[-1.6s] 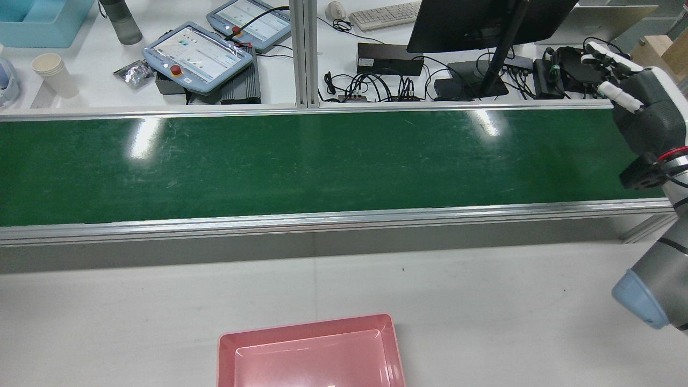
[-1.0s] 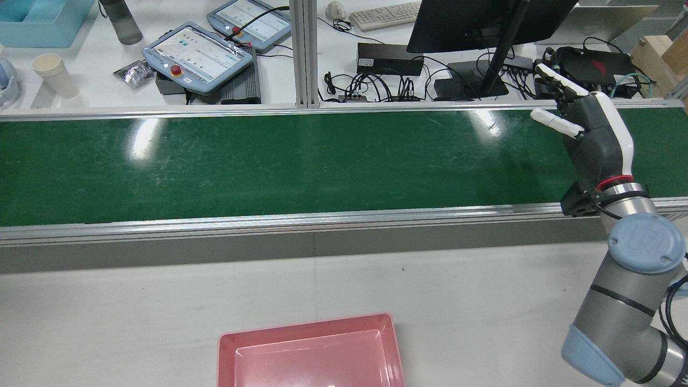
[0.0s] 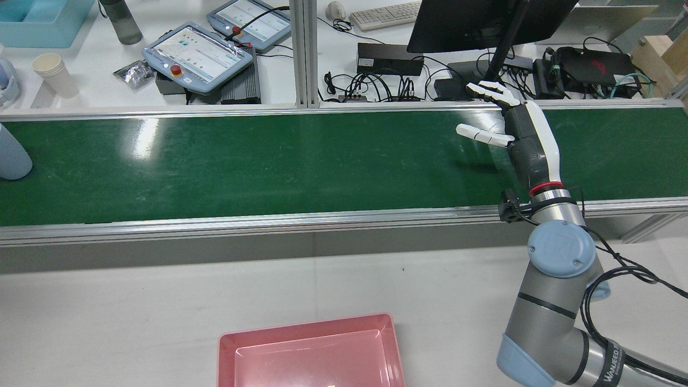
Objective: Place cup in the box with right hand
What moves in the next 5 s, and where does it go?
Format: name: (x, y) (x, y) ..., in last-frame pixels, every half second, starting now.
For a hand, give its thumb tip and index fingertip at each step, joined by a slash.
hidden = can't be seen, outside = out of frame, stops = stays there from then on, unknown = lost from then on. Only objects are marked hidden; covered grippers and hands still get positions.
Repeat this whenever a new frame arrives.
light blue plastic cup: (4, 149) (35, 148) (66, 147) (97, 145) (134, 144) (171, 143) (211, 142) (251, 140) (291, 139) (320, 137) (366, 136)
right robot hand: (458, 129)/(468, 86) (458, 132)/(470, 85) (457, 134)/(472, 85) (457, 137)/(474, 84) (457, 139)/(473, 90) (458, 141)/(472, 95) (455, 142)/(468, 96) (451, 144)/(464, 96) (447, 145)/(459, 97) stops

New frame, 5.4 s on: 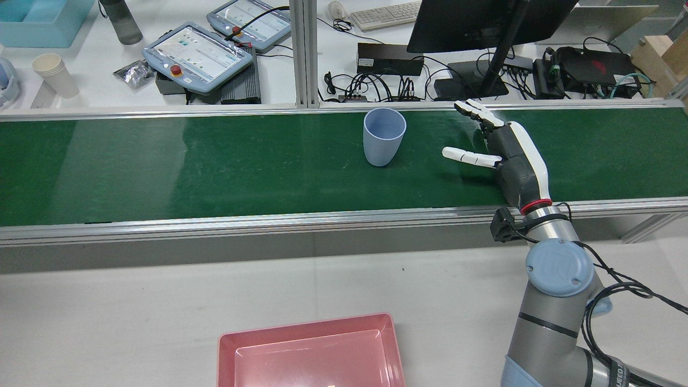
light blue plastic cup: (384, 135) (407, 135) (449, 134) (469, 133) (488, 131) (489, 130) (437, 176) (389, 251) (341, 327) hidden hidden
right robot hand: (443, 152)/(455, 103) (443, 153)/(454, 108) (444, 152)/(454, 108) (447, 148)/(455, 108) (460, 136)/(463, 106) (462, 128)/(456, 102) (414, 174)/(402, 146) (373, 241)/(367, 219) (333, 308)/(332, 292) (325, 357)/(309, 346) (378, 325)/(354, 314)

